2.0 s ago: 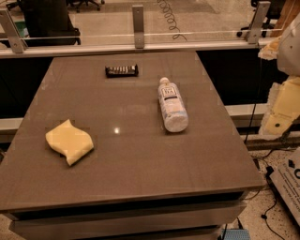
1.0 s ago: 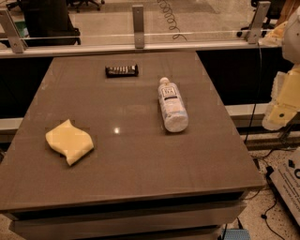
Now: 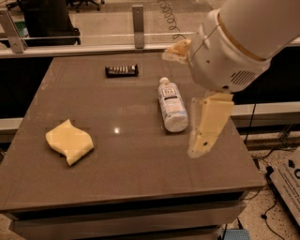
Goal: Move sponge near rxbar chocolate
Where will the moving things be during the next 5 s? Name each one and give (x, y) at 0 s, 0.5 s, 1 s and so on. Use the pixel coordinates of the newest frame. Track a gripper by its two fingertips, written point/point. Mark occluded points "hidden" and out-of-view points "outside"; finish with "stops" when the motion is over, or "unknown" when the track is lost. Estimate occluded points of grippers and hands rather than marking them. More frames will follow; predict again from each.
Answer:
robot gripper: (192, 155)/(163, 56) (172, 165)/(133, 57) (153, 169)/(110, 59) (124, 171)/(82, 64) (86, 176)/(52, 79) (66, 181)/(43, 93) (70, 180)/(56, 99) (72, 184)/(61, 107) (78, 187)/(69, 112) (78, 176)/(73, 122) (77, 156)/(76, 127)

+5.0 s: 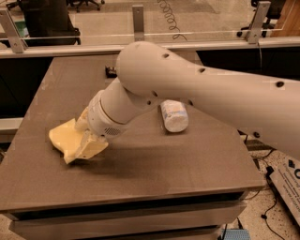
yellow sponge: (71, 141) (78, 134) (99, 117) (114, 104) (124, 98) (141, 86) (160, 68) (162, 62) (161, 58) (158, 58) (153, 60)
robot gripper: (77, 156)/(76, 127) (84, 149)/(82, 124) (104, 132)/(103, 108) (120, 119)/(118, 95) (130, 113)/(128, 90) (146, 100)/(145, 79) (165, 81)/(164, 61) (166, 73)/(165, 56) (165, 67)/(164, 52) (161, 67)/(161, 52) (156, 68)/(155, 53)

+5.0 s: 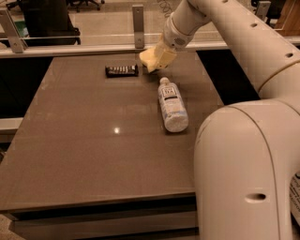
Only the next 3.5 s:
yellow sponge: (153, 60) (148, 61) (146, 62) (145, 63) (144, 62) (146, 63) stops
robot gripper: (156, 68)/(155, 53) (151, 69)/(150, 55) (149, 71)/(148, 56) (148, 71)/(147, 57) (148, 71)/(147, 55) (153, 81)/(152, 43) (157, 82)/(158, 32) (161, 74)/(165, 21)

